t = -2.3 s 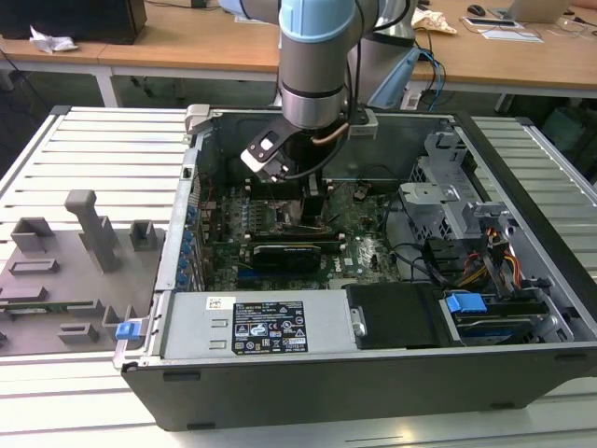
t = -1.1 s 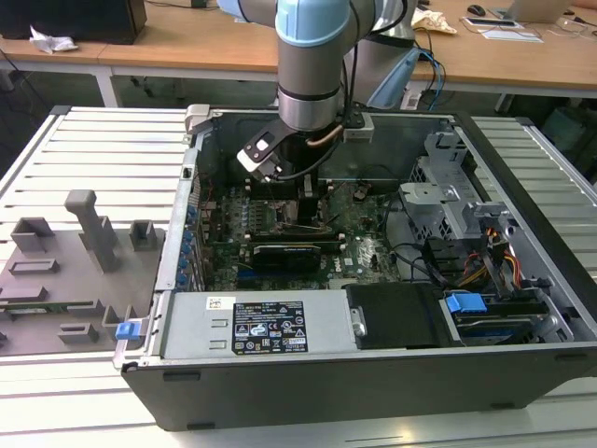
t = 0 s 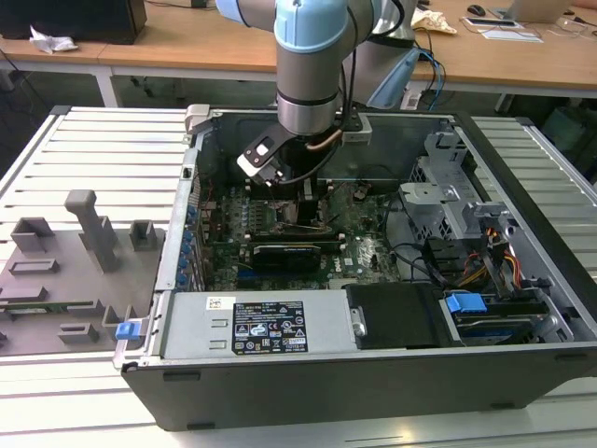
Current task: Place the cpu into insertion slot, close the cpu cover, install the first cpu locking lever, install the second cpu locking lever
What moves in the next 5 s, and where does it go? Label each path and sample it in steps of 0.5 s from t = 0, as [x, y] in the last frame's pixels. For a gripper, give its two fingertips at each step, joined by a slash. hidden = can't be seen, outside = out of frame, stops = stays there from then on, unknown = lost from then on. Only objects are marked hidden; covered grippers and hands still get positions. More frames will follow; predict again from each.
gripper: [303, 227]/[300, 208] [303, 227]/[300, 208] [303, 228]/[300, 209] [303, 228]/[300, 209] [303, 229]/[300, 207] [303, 226]/[300, 204] [303, 220]/[301, 208] [302, 214]/[302, 213] stops

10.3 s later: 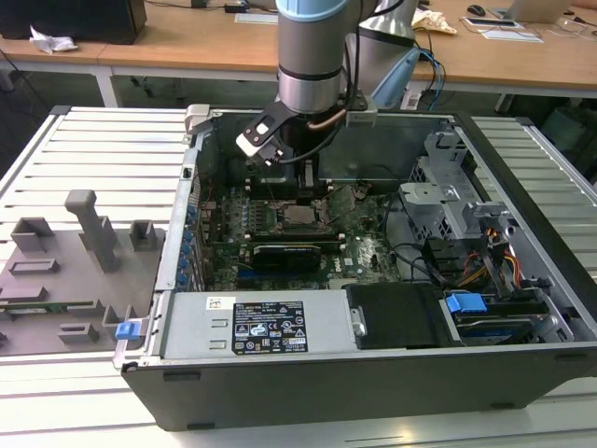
gripper: [303, 205]/[303, 205] [303, 203]/[303, 203] [304, 199]/[304, 199] [312, 198]/[312, 198] [313, 189]/[313, 189] [319, 189]/[319, 188] [320, 189]/[320, 189] [328, 189]/[328, 189] [333, 189]/[333, 189] [342, 189]/[342, 189] [350, 191]/[350, 191]

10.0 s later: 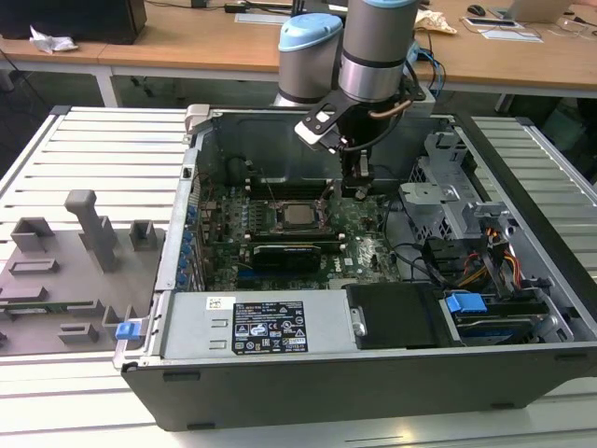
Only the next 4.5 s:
metal CPU socket cover: [329, 201] [328, 200] [327, 200] [326, 200] [324, 200] [323, 200] [323, 200] [321, 200] [315, 204] [307, 211]
gripper: [347, 197]/[347, 197] [345, 197]/[345, 197] [342, 197]/[342, 197] [340, 197]/[340, 197] [338, 197]/[338, 197] [336, 197]/[336, 197] [334, 197]/[334, 197] [332, 197]/[332, 197] stops

